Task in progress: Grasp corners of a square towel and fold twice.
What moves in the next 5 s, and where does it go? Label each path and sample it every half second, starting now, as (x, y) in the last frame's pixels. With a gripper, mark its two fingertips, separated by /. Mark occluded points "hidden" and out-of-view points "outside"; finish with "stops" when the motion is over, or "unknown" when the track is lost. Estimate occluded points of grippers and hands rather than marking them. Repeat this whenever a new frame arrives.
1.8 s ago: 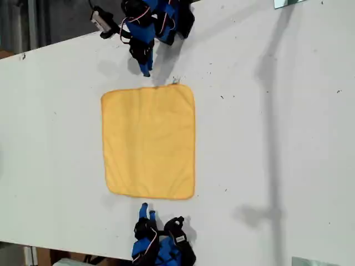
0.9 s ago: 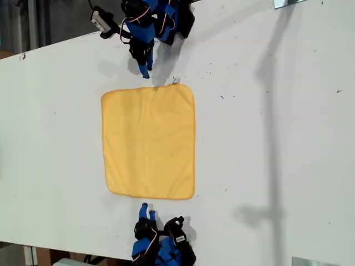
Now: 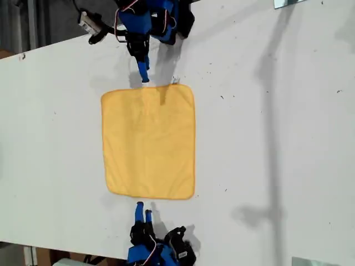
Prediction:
yellow towel: (149, 142) (149, 142) (149, 142) (149, 140) (149, 139) (149, 139) (151, 139) (152, 138) (151, 139) (141, 140) (135, 141)
robot's left gripper: (150, 209)/(145, 203) (187, 199)/(187, 190) (189, 193)/(189, 183) (186, 200)/(185, 190) (186, 202)/(185, 192) (192, 196)/(192, 185) (192, 190)/(192, 188) (192, 187)/(192, 187) (184, 187)/(184, 187) (154, 201)/(154, 201) (134, 203)/(134, 203)
robot's right gripper: (147, 71)/(149, 61) (179, 74)/(176, 61) (182, 83)/(178, 70) (179, 83)/(175, 70) (181, 82)/(181, 81) (183, 84)/(183, 84) (188, 86)/(188, 86) (189, 88)/(189, 88) (180, 90)/(180, 90) (145, 90)/(145, 90) (121, 86)/(121, 86)

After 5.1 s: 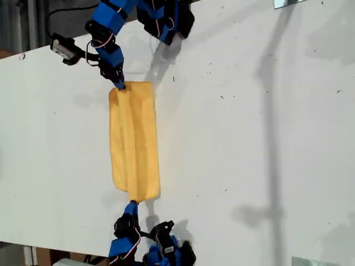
yellow towel: (134, 141) (128, 138) (128, 137) (129, 137) (129, 137) (130, 137) (130, 138) (130, 129) (128, 115) (127, 119) (128, 131)
robot's left gripper: (132, 201)/(132, 201) (108, 191)/(108, 191) (103, 187)/(103, 187) (114, 189)/(114, 189) (124, 185)/(124, 185) (125, 190)/(123, 180) (123, 198)/(120, 189) (131, 214)/(127, 207) (146, 216)/(142, 211) (150, 210)/(146, 205) (151, 207)/(147, 201)
robot's right gripper: (119, 86)/(119, 86) (109, 87)/(109, 86) (105, 93)/(105, 93) (105, 90)/(105, 90) (119, 86)/(119, 86) (124, 85)/(123, 70) (127, 79)/(125, 60) (129, 81)/(128, 75) (129, 67)/(129, 66) (114, 80)/(114, 80) (113, 123)/(113, 123)

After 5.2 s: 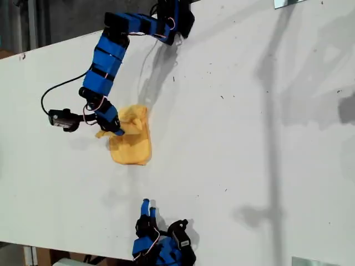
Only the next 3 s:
robot's right gripper: (117, 133)/(117, 133) (116, 148)/(116, 148) (116, 150)/(112, 137) (109, 112)/(107, 97) (147, 73)/(150, 62) (158, 69)/(161, 65) (157, 68)/(160, 65)

